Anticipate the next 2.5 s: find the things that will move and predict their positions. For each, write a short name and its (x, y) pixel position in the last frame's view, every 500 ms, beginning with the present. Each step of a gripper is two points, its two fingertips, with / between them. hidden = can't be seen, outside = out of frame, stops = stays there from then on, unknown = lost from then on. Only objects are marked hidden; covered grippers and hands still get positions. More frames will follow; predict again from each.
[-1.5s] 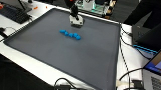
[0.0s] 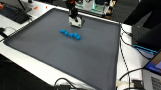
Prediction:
gripper: (77, 22)/(77, 22) (77, 22)/(77, 22) (77, 19)/(75, 22) (76, 11)/(73, 17) (70, 3)/(70, 8) outside/(76, 3)

